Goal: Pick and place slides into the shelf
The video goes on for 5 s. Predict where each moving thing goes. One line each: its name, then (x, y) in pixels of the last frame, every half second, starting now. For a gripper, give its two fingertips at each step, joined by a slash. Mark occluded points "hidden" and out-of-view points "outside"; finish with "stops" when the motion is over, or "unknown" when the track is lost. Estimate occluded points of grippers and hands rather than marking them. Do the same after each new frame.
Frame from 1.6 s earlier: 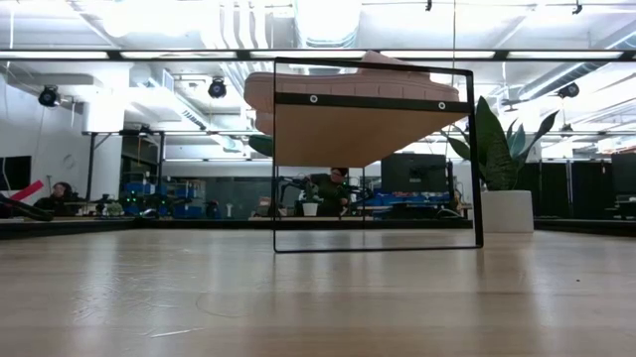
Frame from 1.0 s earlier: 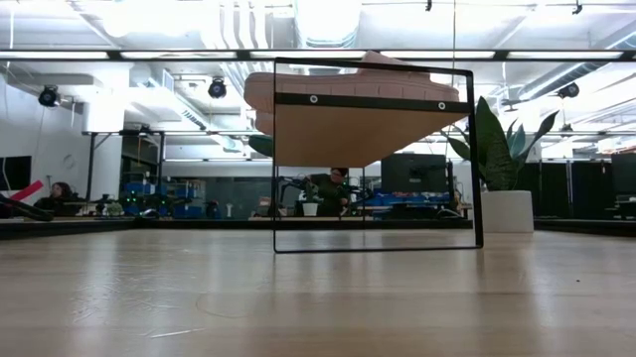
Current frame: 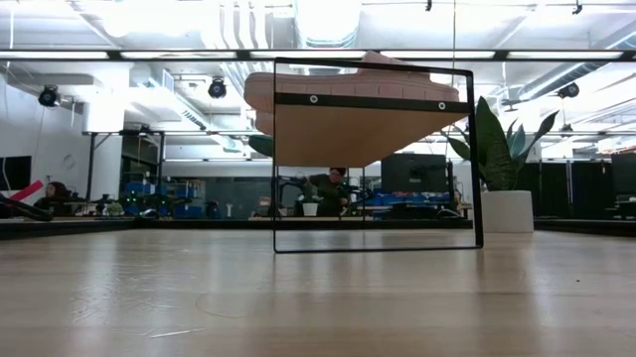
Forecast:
green slide sandal: hidden hidden hidden hidden (298, 29) (313, 63) hidden (322, 131) (319, 128) stops
robot's left gripper: outside outside outside outside outside (301, 58)/(301, 58) (307, 82)/(307, 82) (306, 97)/(306, 97) (301, 106)/(293, 114) (294, 96)/(280, 116) (278, 76)/(265, 98)

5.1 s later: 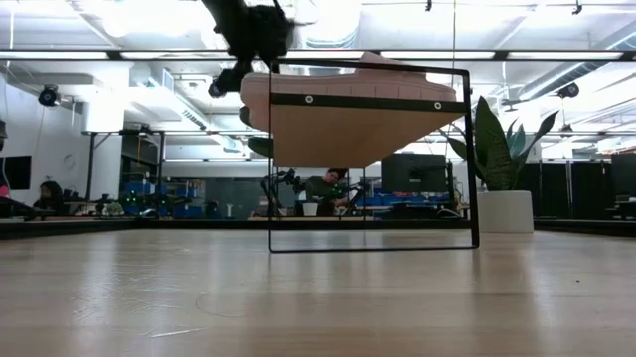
robot's left gripper: (276, 70)/(265, 92) (300, 23)/(290, 36) (323, 52)/(315, 63) (329, 69)/(328, 69) (325, 105)/(325, 105) (327, 78)/(327, 78) (341, 82)/(341, 82) (342, 118)/(342, 118) (348, 126)/(348, 126) (347, 106)/(347, 106) (360, 98)/(360, 98)

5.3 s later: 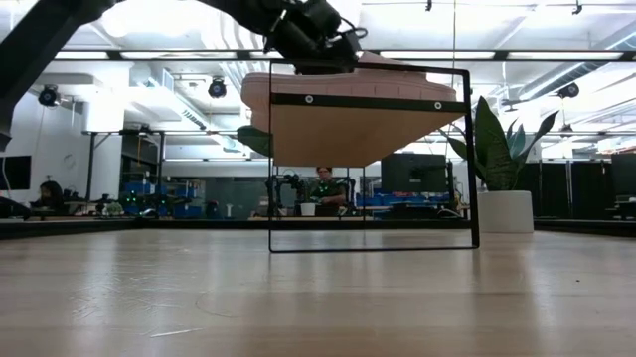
robot's left gripper: (362, 115)/(362, 115) (363, 131)/(363, 131) (332, 34)/(332, 34) outside (190, 23)/(190, 23) (164, 65)/(164, 65) (164, 99)/(164, 99) (164, 99)/(164, 99) (164, 102)/(164, 102) stops
robot's right gripper: outside outside outside outside outside outside outside outside (440, 68)/(440, 68) (482, 75)/(482, 75) (515, 102)/(515, 102)

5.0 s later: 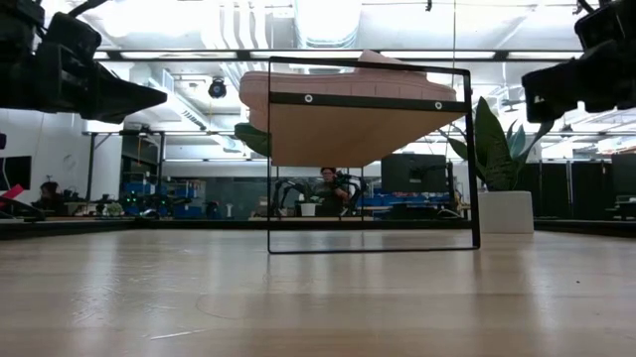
robot's left gripper: (164, 107)/(164, 107) (156, 102)/(156, 102) (154, 106)/(154, 106) (151, 102)/(151, 102) (150, 95)/(150, 95) stops
robot's right gripper: (515, 102)/(515, 102) (508, 125)/(508, 125) (503, 121)/(503, 121) (494, 111)/(494, 111) (496, 99)/(496, 99) stops

